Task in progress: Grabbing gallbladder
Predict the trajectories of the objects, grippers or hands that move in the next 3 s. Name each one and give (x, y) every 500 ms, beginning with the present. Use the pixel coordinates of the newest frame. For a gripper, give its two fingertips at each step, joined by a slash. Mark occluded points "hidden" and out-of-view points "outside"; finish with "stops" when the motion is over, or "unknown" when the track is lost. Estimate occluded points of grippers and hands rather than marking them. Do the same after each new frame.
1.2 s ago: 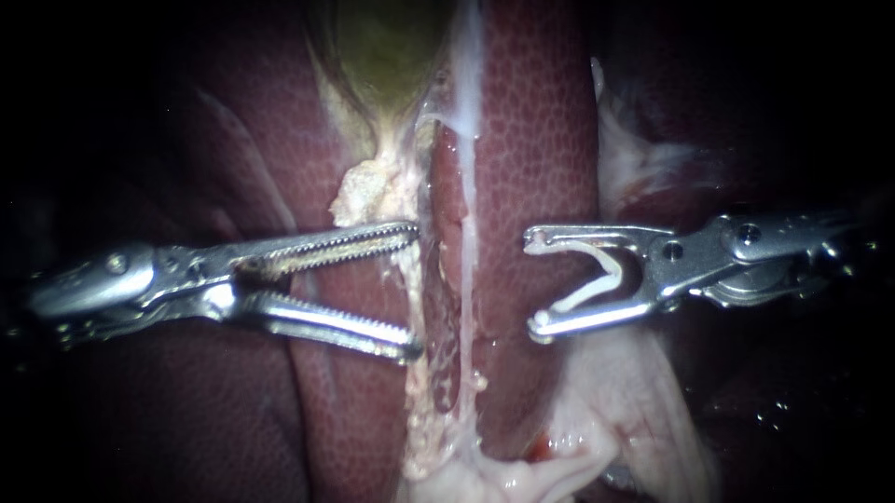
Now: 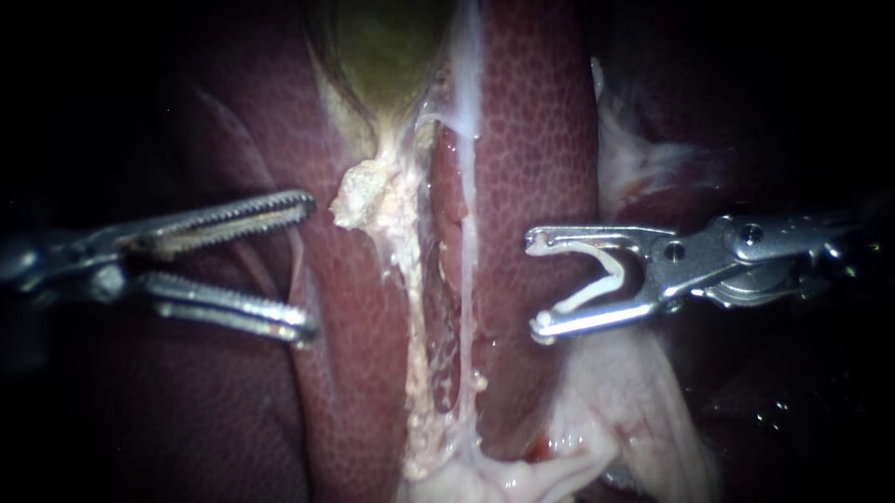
green gallbladder: (385, 84) (385, 84) (385, 84) (387, 84) (384, 81) (376, 78) (367, 74)
left gripper: (312, 204)/(315, 334) (346, 160)/(351, 284) (388, 169)/(391, 252) (397, 191)/(397, 221) (376, 183)/(376, 195) (345, 160)/(344, 171) (313, 138)/(311, 149)

